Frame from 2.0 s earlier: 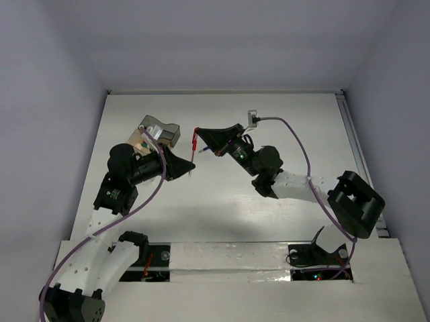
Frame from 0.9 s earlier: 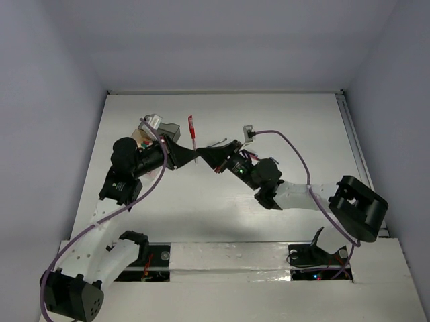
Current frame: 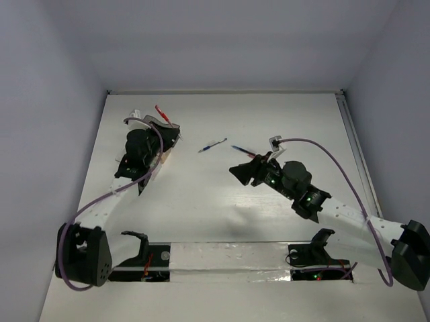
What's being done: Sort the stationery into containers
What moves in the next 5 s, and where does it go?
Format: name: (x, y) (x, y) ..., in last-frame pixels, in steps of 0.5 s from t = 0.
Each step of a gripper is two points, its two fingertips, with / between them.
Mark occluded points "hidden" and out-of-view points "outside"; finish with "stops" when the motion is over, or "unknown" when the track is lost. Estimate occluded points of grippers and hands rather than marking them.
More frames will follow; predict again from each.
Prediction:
red-capped gel pen: (169, 122) (155, 121) hidden hidden hidden (159, 135) stops
robot's left gripper: (176, 130)/(177, 129) (166, 127)/(167, 126) (164, 130)/(165, 128) (161, 131)/(164, 123) (174, 106)/(180, 102) (185, 154)/(192, 154) (182, 160)/(189, 162) (174, 159)/(181, 160) stops
robot's right gripper: (229, 168)/(237, 166) (233, 177)/(243, 173) (232, 181)/(241, 175) (232, 181)/(241, 176) (247, 172)/(247, 172) (245, 165)/(249, 164) (218, 145)/(225, 139) (213, 149)/(219, 140) (214, 145)/(220, 135) (210, 138)/(215, 131) (207, 144)/(212, 136)

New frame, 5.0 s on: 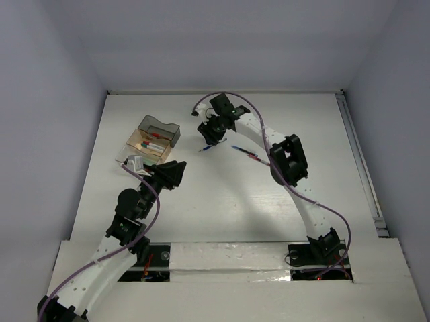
robot's right gripper: (207, 144)/(212, 136) (209, 144)/(213, 137) (208, 144)/(212, 137) (208, 143)/(211, 137) (209, 141)/(211, 137) (209, 134)/(210, 133) (210, 118)/(212, 117) (217, 136)/(218, 136) (220, 170)/(221, 170) (226, 192)/(231, 188) (219, 189)/(229, 180)

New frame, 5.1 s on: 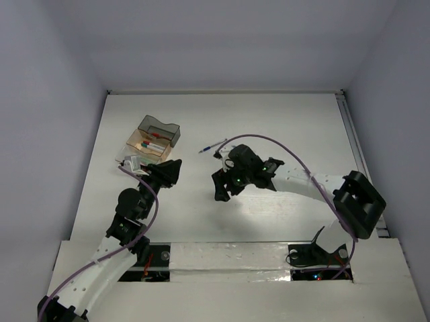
robot's right gripper: (215, 199)/(226, 190) (218, 206)/(230, 198) (217, 192)/(232, 185) (220, 188)/(235, 182) (228, 182)/(243, 177) (231, 192)/(245, 187) (227, 196)/(241, 191) (226, 195)/(240, 190) (252, 149)/(263, 146) (254, 157)/(264, 154) (250, 164)/(260, 161)

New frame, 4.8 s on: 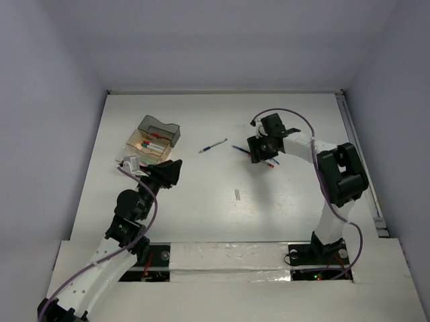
slim red pen: (261, 161) (251, 172) (248, 174) (247, 173) (217, 167) (205, 164) (204, 166) stops
robot's left gripper: (172, 160)/(180, 160) (172, 160)/(180, 160) (172, 160)/(180, 160) (183, 162)/(192, 163) (206, 173)/(211, 175) (210, 173)/(214, 175) (210, 174)/(211, 175) stops
robot's right gripper: (252, 162)/(262, 158) (242, 173)/(249, 170) (243, 172)/(246, 170) (243, 168)/(243, 168) (214, 161)/(214, 161) (204, 157)/(204, 157) (204, 159)/(211, 157) (236, 181)/(242, 180) (233, 191)/(244, 188) (236, 192)/(240, 191) (235, 183)/(236, 182)

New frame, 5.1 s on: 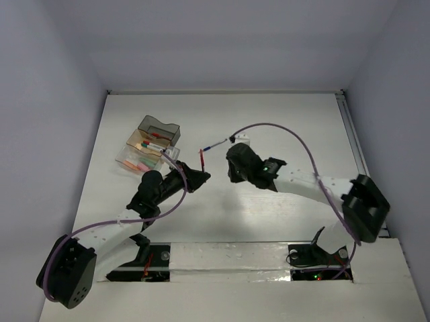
slim red pen: (202, 166) (207, 167) (206, 165) (204, 164) (204, 163) (203, 163) (204, 165) (206, 167) (208, 172) (212, 172) (213, 172)
clear pen cap: hidden (205, 132) (200, 133) (201, 135) (200, 136) (200, 138) (201, 144) (204, 148) (208, 154) (213, 154) (213, 154)
robot's left gripper: (208, 173)/(210, 174) (212, 175)/(213, 176) (212, 174)/(213, 174) (210, 172)/(211, 173) (209, 172)/(210, 172) (209, 171)/(210, 171) (208, 172)/(209, 173) (210, 175)/(211, 176) (211, 180)/(212, 181) (215, 180)/(216, 181) (217, 182)/(218, 183)
robot's right gripper: (230, 173)/(232, 172) (204, 130)/(206, 130) (199, 131)/(201, 130) (200, 133)/(201, 132) (199, 134)/(201, 133) (198, 136)/(200, 135) (198, 142)/(200, 142) (202, 148)/(203, 148) (206, 154)/(207, 154) (211, 155)/(212, 154) (214, 158)/(216, 158)

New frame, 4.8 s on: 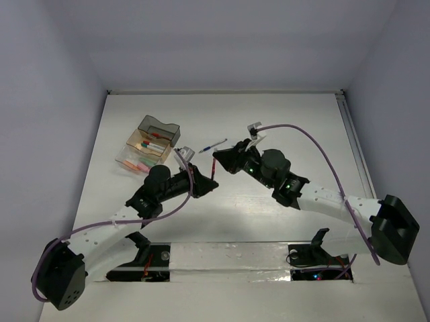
slim red pen: (213, 172) (213, 172) (204, 149) (199, 161) (196, 149) hidden hidden hidden hidden hidden (161, 132)
clear pen cap: (215, 154) (210, 154) (193, 133) (187, 146) (183, 134) hidden hidden hidden hidden hidden (151, 128)
robot's left gripper: (216, 181)/(217, 181) (219, 180)/(220, 180) (215, 156)/(216, 156) (209, 166)/(210, 167) (205, 159)/(206, 159) (177, 134)/(178, 133) (171, 126)/(172, 125) (165, 126)/(166, 125) (162, 130)/(165, 126) (161, 119)/(164, 114) (178, 134)/(185, 131)
robot's right gripper: (213, 156)/(214, 156) (210, 166)/(211, 166) (214, 193)/(215, 192) (216, 176)/(223, 170) (207, 156)/(215, 149) (243, 162)/(253, 158) (242, 171)/(252, 166) (242, 172)/(251, 167) (242, 173)/(251, 168) (241, 173)/(250, 168) (239, 174)/(246, 171)

